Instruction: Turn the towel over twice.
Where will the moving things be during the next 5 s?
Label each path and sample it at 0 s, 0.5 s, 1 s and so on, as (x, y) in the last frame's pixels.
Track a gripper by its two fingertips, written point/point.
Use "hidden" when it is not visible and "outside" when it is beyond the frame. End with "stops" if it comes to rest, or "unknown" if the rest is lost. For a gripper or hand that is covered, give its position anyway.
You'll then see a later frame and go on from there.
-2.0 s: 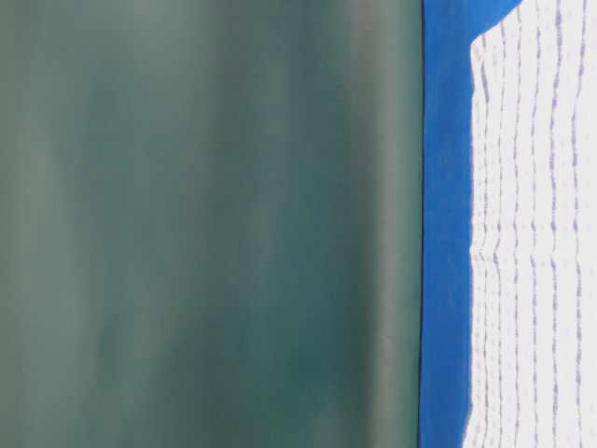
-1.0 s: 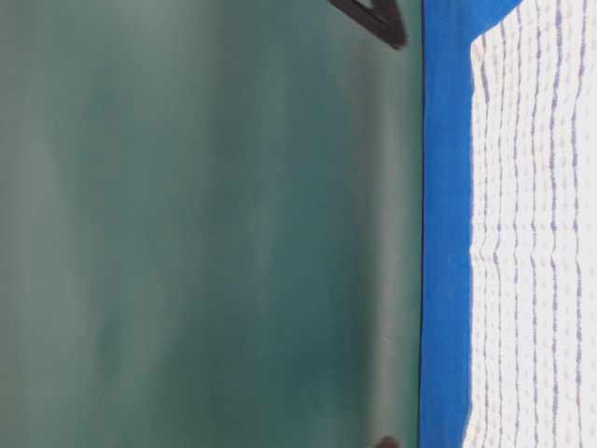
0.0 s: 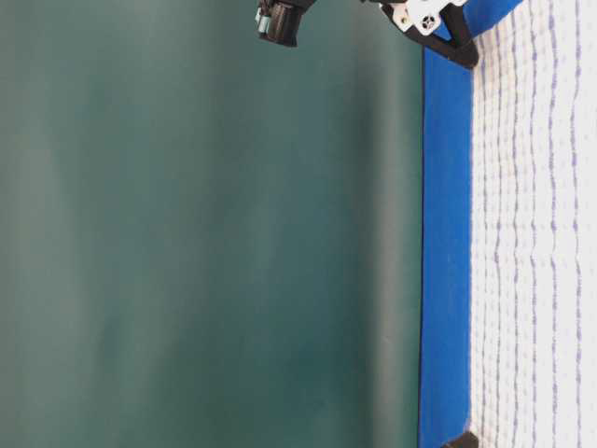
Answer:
white towel with blue stripes: (534, 229) (522, 231) (457, 230) (381, 228) (323, 225) (401, 218) (494, 222) (535, 226) stops
right gripper: (475, 60)/(471, 65) (447, 55)/(443, 61) (337, 67)/(333, 74) (230, 66)/(227, 72) (148, 49)/(145, 54) outside outside outside outside outside outside
left gripper: (469, 434)/(476, 439) (434, 422)/(439, 428) (312, 395)/(318, 400) (208, 388)/(214, 391) (143, 403)/(150, 406) outside outside outside outside outside outside

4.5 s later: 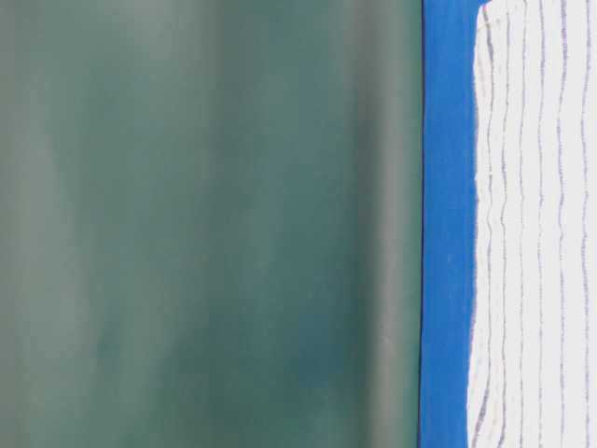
white towel with blue stripes: (535, 226) (535, 226) (535, 226) (535, 226) (535, 226) (535, 226) (535, 226) (500, 226) (438, 227) (367, 233) (338, 241)
right gripper: outside outside outside (369, 22)/(364, 28) (391, 26)/(386, 32) (429, 33)/(424, 39) (467, 39)/(462, 46) (425, 51)/(421, 57) (323, 66)/(319, 71) (238, 74)/(234, 80) (212, 56)/(208, 62)
left gripper: outside outside outside outside outside outside (478, 407)/(485, 413) (419, 400)/(426, 405) (315, 387)/(322, 391) (226, 382)/(232, 385) (198, 402)/(205, 405)

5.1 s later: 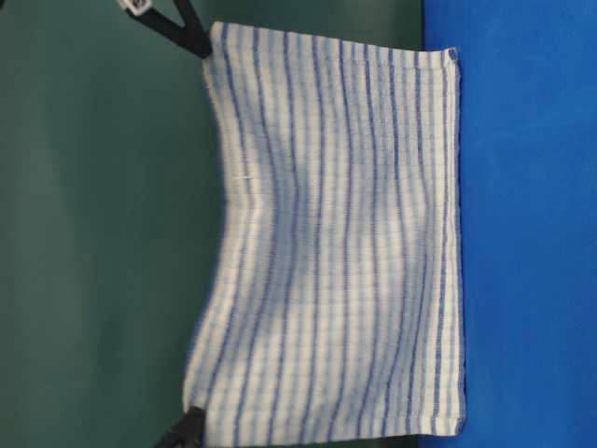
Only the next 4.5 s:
white towel with blue stripes: (334, 243) (431, 226) (509, 225) (527, 226) (530, 227) stops

